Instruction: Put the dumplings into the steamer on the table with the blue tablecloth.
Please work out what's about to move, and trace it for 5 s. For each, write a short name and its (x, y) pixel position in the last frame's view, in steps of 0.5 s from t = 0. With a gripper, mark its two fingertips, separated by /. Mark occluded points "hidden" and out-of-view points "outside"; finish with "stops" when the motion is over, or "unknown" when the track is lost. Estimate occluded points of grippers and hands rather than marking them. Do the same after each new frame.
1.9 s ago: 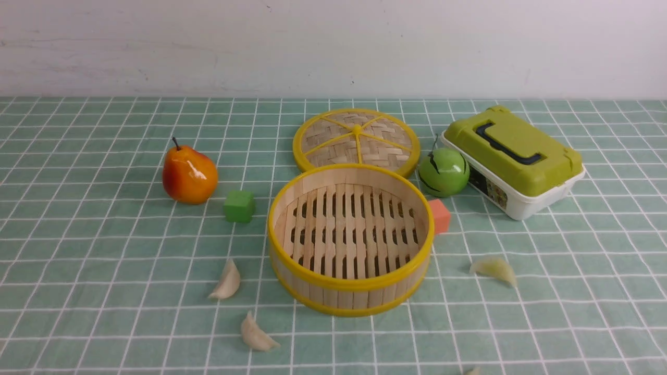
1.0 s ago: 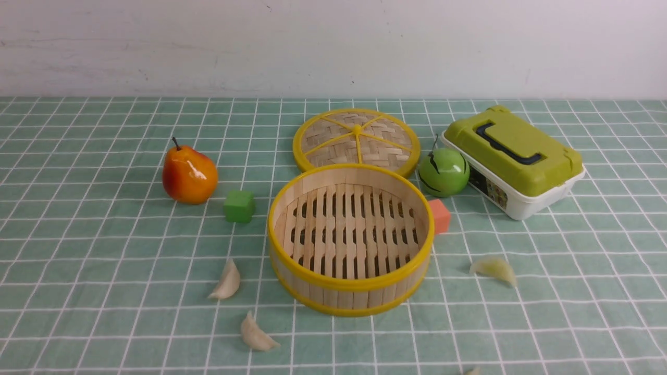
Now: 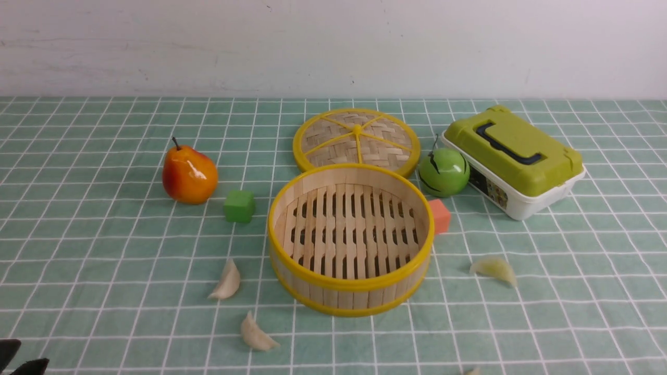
white dumpling: (226, 281) (226, 281) (226, 281) (226, 281) (224, 282) (268, 261) (324, 234) (368, 212) stops
robot's left gripper: (29, 372)/(9, 350) outside (28, 314)/(28, 314) (159, 286)/(200, 293) (193, 279)/(234, 282) (215, 283)/(239, 285) (349, 187)/(373, 186) (357, 213)/(388, 212) (279, 111)/(331, 117) (186, 314)/(234, 302) (229, 339)/(267, 327)
robot's right gripper: outside outside (644, 228)/(644, 228) (572, 319)/(573, 318) (582, 325)/(583, 324) (584, 317)/(585, 316) (579, 306)/(581, 305) (582, 310)/(585, 307) (579, 307)/(584, 303) (566, 307)/(571, 303) (566, 309)/(571, 305)

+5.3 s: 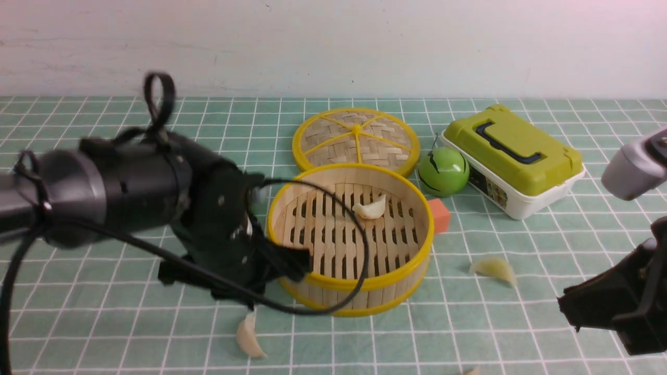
white dumpling: (249, 336) (249, 336) (250, 338) (251, 340) (307, 203) (328, 189) (337, 215) stops
pale green dumpling: (494, 270) (494, 270) (494, 270) (494, 270) (494, 270) (494, 270) (494, 270) (494, 270) (494, 270) (507, 239) (384, 224)
robot's left gripper: (253, 300)/(256, 299) (271, 208)/(271, 208) (208, 339)/(248, 333) (240, 350)/(261, 348) (301, 178)/(318, 177) (328, 223)/(346, 223) (303, 135)/(333, 139) (189, 207)/(189, 207) (139, 369)/(139, 369) (139, 369)/(139, 369) (81, 341)/(81, 341)
robot's right gripper: (566, 309)/(571, 305) (566, 310)/(572, 305) (562, 309)/(569, 303) (561, 309)/(569, 303) (561, 309)/(570, 302) (566, 314)/(576, 305) (585, 262)/(593, 256) (527, 246)/(531, 243) (488, 275)/(510, 245) (501, 263)/(509, 251) (377, 198)/(390, 188)

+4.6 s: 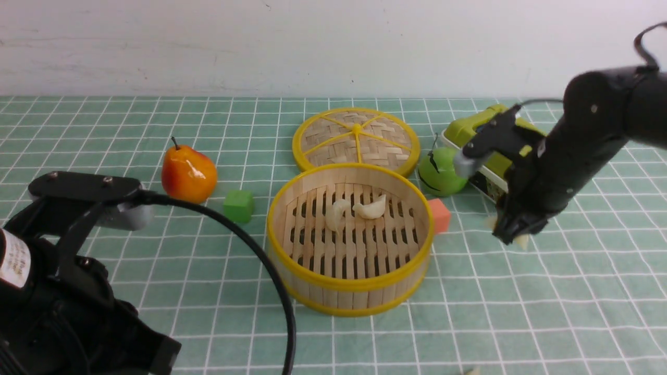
pale green dumpling: (511, 231) (352, 222) (345, 234) (339, 246) (335, 253) stops
pale green dumpling: (472, 373) (472, 373) hidden hidden hidden hidden hidden hidden (379, 257) (377, 252) (376, 249)
robot's left gripper: (138, 366)/(138, 366) (60, 358)/(60, 358) outside outside outside outside outside outside outside outside outside
robot's right gripper: (502, 236)/(511, 225) (354, 215)/(368, 206) (328, 264)/(357, 250) (409, 278)/(446, 256) (465, 369)/(491, 335) outside/(463, 373) outside (385, 245)/(397, 233) (367, 258)/(382, 251) (371, 204)/(399, 190) (465, 237)/(465, 237)

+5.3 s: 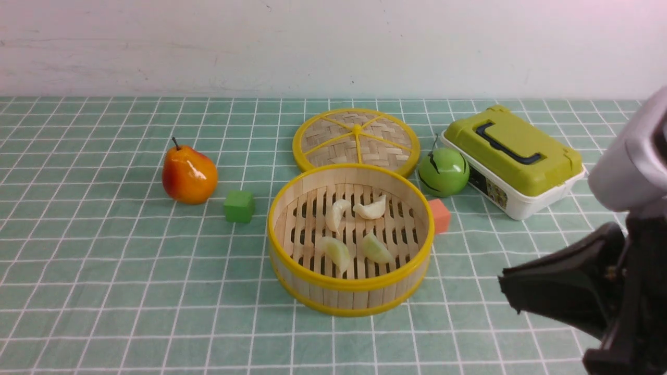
robot's right gripper: (507, 282)/(507, 282) (666, 258)/(666, 258) outside outside outside outside outside outside stops

